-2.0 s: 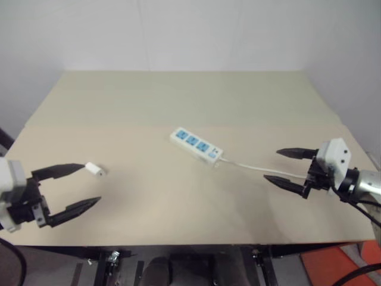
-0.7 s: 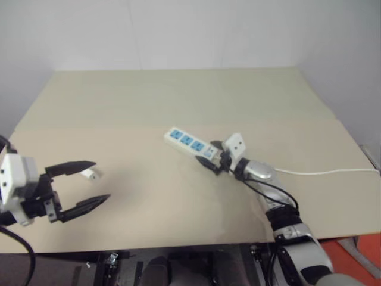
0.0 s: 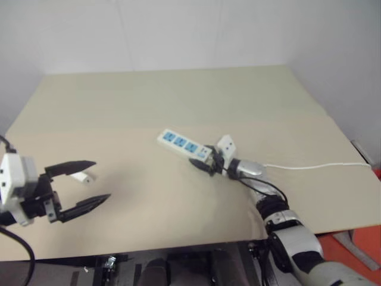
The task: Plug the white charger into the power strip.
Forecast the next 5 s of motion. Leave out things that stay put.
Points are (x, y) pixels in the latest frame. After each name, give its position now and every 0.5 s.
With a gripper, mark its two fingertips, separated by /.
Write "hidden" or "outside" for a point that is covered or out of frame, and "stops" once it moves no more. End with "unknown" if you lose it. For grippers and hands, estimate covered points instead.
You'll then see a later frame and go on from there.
white power strip with blue sockets: (185, 147) (176, 175) (176, 190) (175, 189) (176, 187) (176, 187) (176, 187) (176, 187) (177, 186) (174, 186) (173, 187)
white charger: (81, 177) (83, 176) (83, 176) hidden hidden hidden hidden hidden (133, 157) (193, 157) (198, 175)
left gripper: (96, 163)/(111, 194) (98, 148)/(110, 181) (108, 130)/(111, 161) (100, 140)/(91, 169) (93, 158)/(73, 183) (97, 164)/(79, 186) (98, 166)/(85, 187) (91, 170)/(84, 181) (128, 156)/(123, 166) (201, 151)/(202, 163) (207, 170)/(208, 181)
right gripper: (201, 146)/(189, 159) (197, 167)/(190, 188) (194, 178)/(192, 201) (194, 177)/(190, 201) (194, 177)/(190, 200) (195, 177)/(191, 200) (195, 177)/(191, 200) (195, 177)/(191, 200) (196, 176)/(192, 199) (193, 176)/(189, 199) (192, 176)/(186, 199)

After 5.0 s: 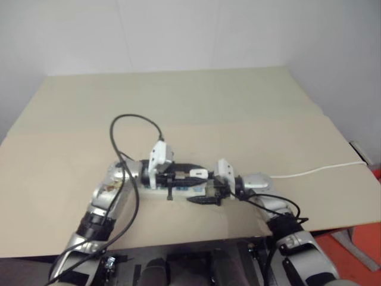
white charger: (198, 175) (188, 175) (186, 175) (184, 176) (184, 178) (184, 180) (184, 182) (183, 184) (182, 186) (182, 187) (185, 187)
left gripper: (207, 170)/(208, 181) (196, 169)/(198, 181) (194, 170)/(196, 181) (192, 171)/(193, 182) (192, 173)/(193, 184) (192, 175)/(193, 186) (192, 176)/(193, 187) (191, 178)/(192, 188) (189, 180)/(190, 191) (184, 173)/(185, 188) (172, 154)/(173, 181)

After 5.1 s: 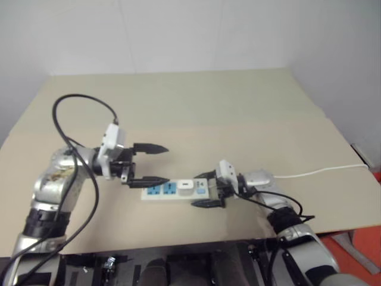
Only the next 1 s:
left gripper: (169, 150)/(170, 180) (133, 156)/(136, 188) (95, 176)/(97, 209)
right gripper: (193, 178)/(191, 204) (230, 164)/(227, 190) (277, 161)/(272, 188)

